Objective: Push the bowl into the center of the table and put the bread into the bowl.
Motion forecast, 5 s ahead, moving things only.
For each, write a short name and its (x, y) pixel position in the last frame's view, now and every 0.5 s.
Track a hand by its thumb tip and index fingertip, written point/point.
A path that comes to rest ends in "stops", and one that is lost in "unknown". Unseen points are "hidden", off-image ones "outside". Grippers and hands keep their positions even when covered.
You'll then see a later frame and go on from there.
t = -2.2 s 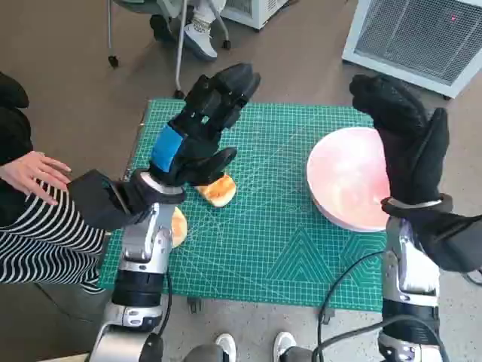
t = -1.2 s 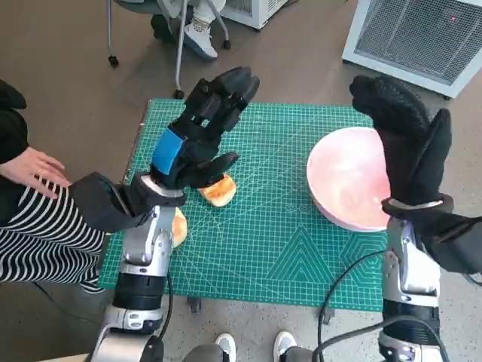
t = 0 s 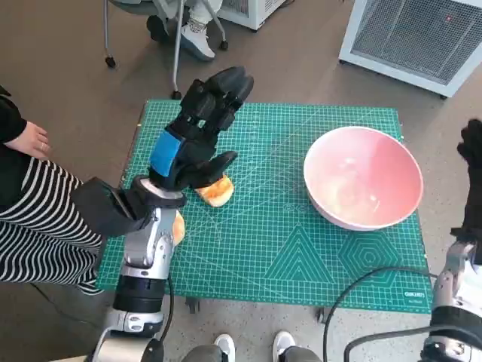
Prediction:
pink bowl: (364, 179) (364, 179) (364, 179) (332, 181) (307, 184) (300, 182) stops
left robot hand: (234, 155)/(242, 71) (233, 156)/(242, 72) (231, 155)/(239, 72) (225, 154)/(229, 73) (223, 158)/(227, 75) (222, 159)/(226, 76) (223, 159)/(227, 76) (229, 159)/(234, 75) (234, 159)/(244, 72) (231, 161)/(244, 74) (210, 168)/(232, 82)
right robot hand: (480, 155)/(474, 122) (480, 166)/(468, 147) (468, 161)/(432, 151) (432, 143)/(397, 136) (406, 133)/(371, 126) (401, 128)/(365, 122) (420, 116)/(379, 105) (444, 102)/(391, 78) (437, 123)/(358, 87) (432, 125)/(354, 91) (431, 127)/(353, 93)

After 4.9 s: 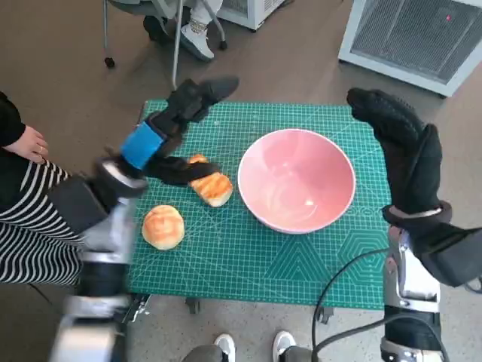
long striped bread: (210, 180) (210, 180) (210, 180) (210, 180) (210, 180) (210, 180) (210, 180) (213, 181) (211, 171) (234, 157) (264, 143)
left robot hand: (218, 167)/(236, 81) (181, 169)/(213, 88) (176, 173)/(215, 105) (179, 177)/(224, 124) (192, 185)/(228, 139) (199, 193)/(228, 158) (200, 195)/(226, 168) (202, 193)/(224, 168) (200, 181)/(222, 156) (220, 167)/(249, 139) (246, 153)/(281, 121)
right robot hand: (431, 127)/(352, 93) (431, 130)/(354, 95) (432, 132)/(355, 96) (432, 132)/(355, 96) (435, 134)/(357, 97) (436, 137)/(359, 100) stops
human hand: (35, 159)/(44, 163) outside outside (35, 158)/(45, 162) (35, 158)/(45, 161) (35, 157)/(44, 159) (35, 155)/(44, 157) (27, 157)/(36, 159) (5, 196)/(12, 195) (5, 202)/(12, 202) (10, 198)/(19, 200)

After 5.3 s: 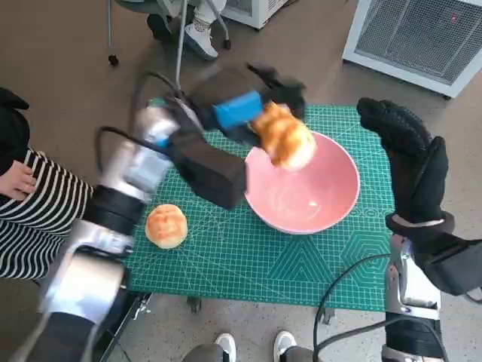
long striped bread: (282, 135) (286, 153) (291, 170) (295, 188) stops
left robot hand: (261, 145)/(301, 110) (263, 157)/(308, 118) (264, 169)/(315, 126) (266, 181)/(322, 134) (215, 194)/(270, 142) (164, 206)/(217, 149) (125, 219)/(176, 158) (134, 230)/(181, 172) (144, 241)/(189, 190) (154, 247)/(196, 206) (156, 241)/(196, 210)
right robot hand: (439, 139)/(362, 102) (442, 143)/(365, 105) (445, 148)/(367, 108) (447, 152)/(370, 111) (443, 152)/(366, 112) (438, 152)/(363, 113) (434, 152)/(360, 114) (434, 151)/(358, 114) (435, 150)/(358, 114) (439, 149)/(360, 112) (440, 149)/(361, 112)
human hand: (14, 195)/(23, 199) (9, 194)/(18, 197) (5, 193)/(12, 195) (0, 192)/(7, 192) outside outside outside outside (18, 167)/(30, 170) (33, 149)/(44, 154) (33, 152)/(44, 158)

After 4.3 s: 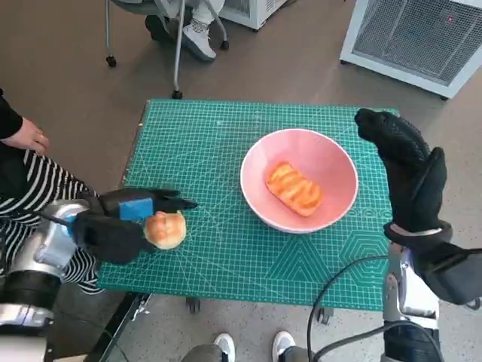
round bread bun: (166, 227) (167, 224) (169, 221) (175, 204) (193, 158) (279, 144) (292, 163) (284, 188) (281, 201) stops
left robot hand: (153, 250)/(197, 204) (155, 244)/(196, 208) (157, 238)/(196, 212) (163, 221)/(200, 197) (181, 179)/(223, 151) (261, 163)/(308, 136) (281, 181)/(327, 150) (277, 195)/(328, 152) (277, 194)/(329, 132) (267, 157)/(287, 66) (244, 135)/(251, 39)
right robot hand: (438, 149)/(360, 112) (439, 149)/(361, 112) (441, 149)/(361, 112) (441, 148)/(362, 112) (439, 148)/(361, 112) (444, 152)/(366, 115) (453, 156)/(374, 117) (457, 159)/(378, 119) (458, 158)/(378, 117) (464, 148)/(382, 107) (473, 128)/(384, 84)
human hand: (32, 148)/(44, 153) (33, 151)/(44, 156) (34, 154)/(44, 160) (31, 158)/(41, 165) (19, 160)/(29, 164) (30, 160)/(40, 167) stops

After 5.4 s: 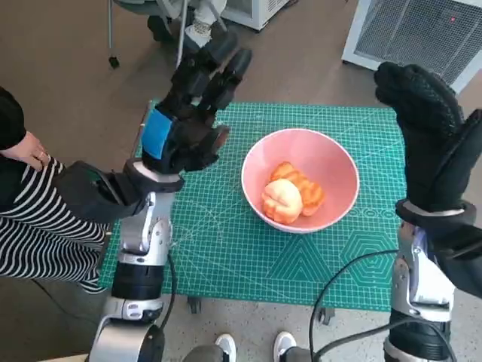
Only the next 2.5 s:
left robot hand: (227, 130)/(234, 35) (227, 135)/(238, 41) (225, 138)/(236, 44) (224, 137)/(233, 44) (223, 140)/(231, 48) (222, 144)/(230, 54)
right robot hand: (479, 112)/(383, 66) (476, 109)/(380, 65) (476, 106)/(380, 65) (475, 106)/(378, 65) (470, 107)/(376, 68) (463, 110)/(373, 72)
human hand: (31, 162)/(41, 170) (30, 163)/(40, 171) (29, 167)/(39, 174) (28, 176)/(39, 182) (25, 185)/(35, 189) (26, 183)/(35, 188)

